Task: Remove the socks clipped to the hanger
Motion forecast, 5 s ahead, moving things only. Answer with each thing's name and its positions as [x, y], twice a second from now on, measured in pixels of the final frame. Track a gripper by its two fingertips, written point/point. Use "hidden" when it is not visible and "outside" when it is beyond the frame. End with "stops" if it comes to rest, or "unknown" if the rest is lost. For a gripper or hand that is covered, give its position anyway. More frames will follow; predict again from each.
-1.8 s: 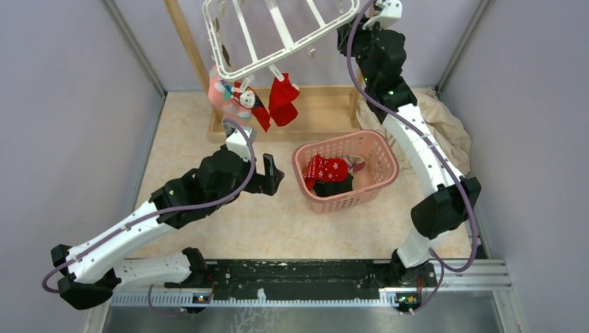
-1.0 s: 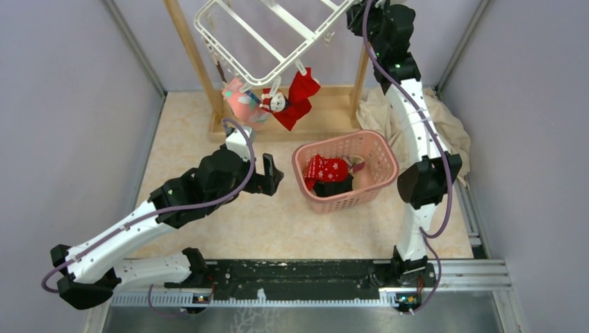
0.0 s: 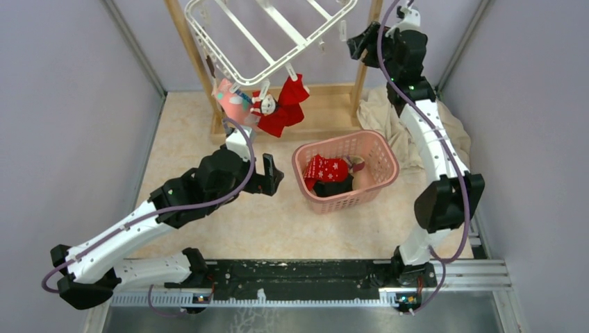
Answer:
robot's left gripper: [255, 167]/[283, 174] [257, 166]/[284, 173] [261, 165]/[288, 172] [265, 165]/[291, 173] [266, 168]/[291, 177] [270, 173]/[293, 185] [271, 174]/[294, 187] [271, 169]/[295, 179] [250, 123]/[278, 131] [162, 114]/[188, 114] [164, 127]/[190, 127]
robot's right gripper: [348, 41]/[366, 45] [340, 88]/[359, 90] [335, 123]/[356, 121] [334, 128]/[355, 126] [332, 132]/[354, 131] [327, 137]/[348, 139] [325, 136]/[345, 142] [325, 138]/[342, 140] [322, 133]/[341, 131] stops

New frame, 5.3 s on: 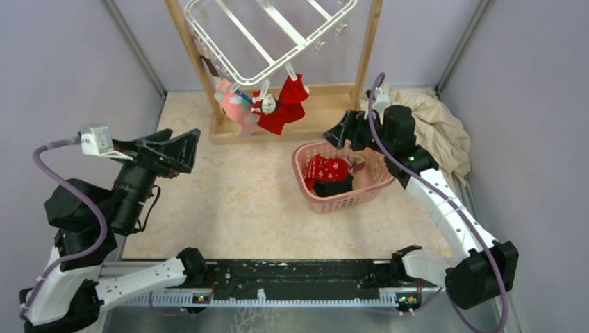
robot's left gripper: [174, 129]/[200, 129] [242, 134]/[272, 140] [246, 149]/[274, 152] [237, 149]/[265, 151] [231, 150]/[259, 153] [229, 152]/[257, 154] [230, 153]/[258, 155] [234, 153]/[262, 156] [256, 150]/[281, 156] [265, 149]/[289, 157] [267, 149]/[291, 158]
robot's right gripper: [324, 134]/[341, 133] [323, 133]/[341, 132] [305, 123]/[321, 120] [287, 125]/[303, 119] [299, 106]/[314, 104] [295, 103]/[311, 101] [303, 104]/[316, 104] [298, 106]/[308, 103] [297, 103]/[309, 97] [290, 108]/[299, 103] [292, 106]/[292, 105]

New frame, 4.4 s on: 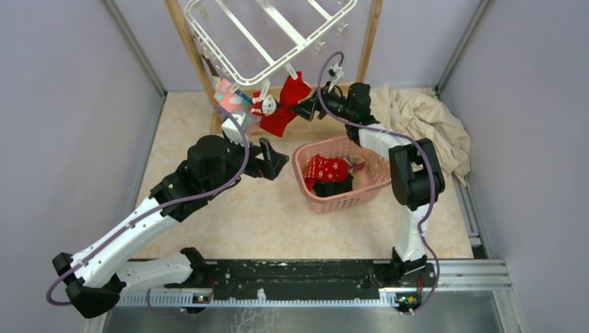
long red sock: [293, 97] [294, 98] [296, 106] [300, 110] [301, 118] [299, 120] [295, 121] [292, 122] [290, 123] [287, 123] [282, 121]
red Santa-face sock: [269, 113] [268, 112] [268, 113] [271, 112] [268, 111] [268, 112] [263, 112] [260, 112] stops
robot's left gripper: [264, 149]/[288, 157] [266, 149]/[290, 157] [268, 150]/[292, 159] [273, 153]/[296, 164] [280, 147]/[300, 160] [283, 147]/[299, 156] [290, 148]/[297, 155] [293, 151]/[296, 155] [295, 153]/[295, 153] [293, 151]/[293, 151] [290, 152]/[290, 152]
robot's right gripper: [291, 109]/[300, 103] [291, 105]/[293, 103] [298, 117]/[298, 116] [302, 114]/[302, 113] [306, 129]/[305, 128] [304, 133]/[304, 133] [301, 135]/[301, 135] [298, 138]/[298, 137] [296, 139]/[296, 139] stops

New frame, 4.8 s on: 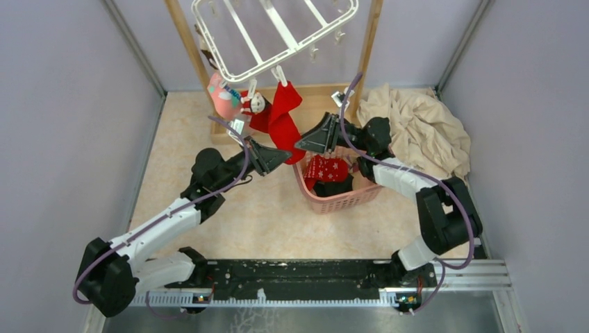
long red sock: [284, 122] [277, 118] [275, 116] [278, 115] stops
robot's left gripper: [291, 152]/[291, 152] [287, 149]/[287, 149] [283, 143]/[283, 143] [287, 139]/[287, 139] [287, 143]/[287, 143] [286, 144]/[286, 144] [284, 143]/[284, 143] [283, 138]/[283, 138] [284, 139]/[284, 139] [286, 145]/[286, 145] [281, 150]/[281, 150]
robot's right gripper: [294, 144]/[294, 140] [303, 141]/[312, 137] [307, 140]/[319, 137] [313, 136]/[328, 134] [314, 129]/[337, 128] [316, 125]/[341, 125] [314, 124]/[339, 124] [302, 110]/[327, 107] [300, 102]/[326, 99] [308, 121]/[333, 118] [321, 137]/[346, 134]

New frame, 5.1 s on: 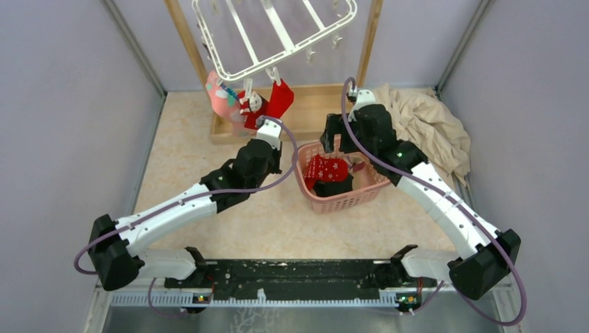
long red sock: [278, 112] [277, 111] [279, 108] [279, 110] [283, 116] [286, 121] [288, 124] [288, 124] [288, 124] stops
brown sock: [207, 51] [210, 50] [213, 49] [216, 49] [214, 53] [213, 57] [212, 58] [215, 55] [217, 52] [218, 50] [220, 48]
robot's left gripper: [280, 150]/[280, 150] [275, 147]/[275, 147] [279, 148]/[279, 148] [285, 146]/[285, 146] [289, 145]/[289, 145] [291, 146]/[291, 146] stops
robot's right gripper: [322, 138]/[347, 134] [310, 104]/[334, 100] [287, 77]/[311, 72] [276, 86]/[296, 78] [267, 80]/[288, 71] [272, 81]/[294, 72] [273, 75]/[294, 68] [268, 76]/[293, 67] [268, 73]/[292, 65] stops

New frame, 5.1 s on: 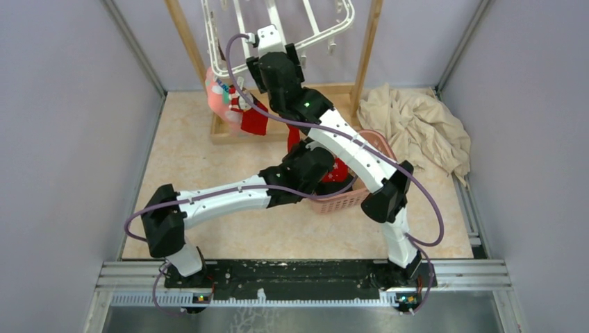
long red sock: [292, 128] [296, 139] [298, 150] [301, 149] [304, 147] [315, 143] [335, 140] [343, 160] [347, 180] stops
robot's left gripper: [296, 146]/[296, 146] [297, 147]/[297, 147] [297, 148]/[297, 148] [301, 143]/[301, 143] [303, 143]/[303, 143] [309, 143]/[309, 143] [323, 128]/[323, 128] [336, 146]/[337, 147] [333, 156]/[346, 164] [322, 151]/[347, 166] [291, 141]/[319, 153]
robot's right gripper: [267, 71]/[289, 63] [274, 69]/[281, 66] [274, 70]/[280, 67] [278, 71]/[292, 66] [275, 81]/[302, 73] [299, 82]/[330, 77] [338, 87]/[370, 88] [360, 93]/[395, 96] [361, 102]/[395, 105] [358, 105]/[392, 107] [350, 107]/[383, 109]

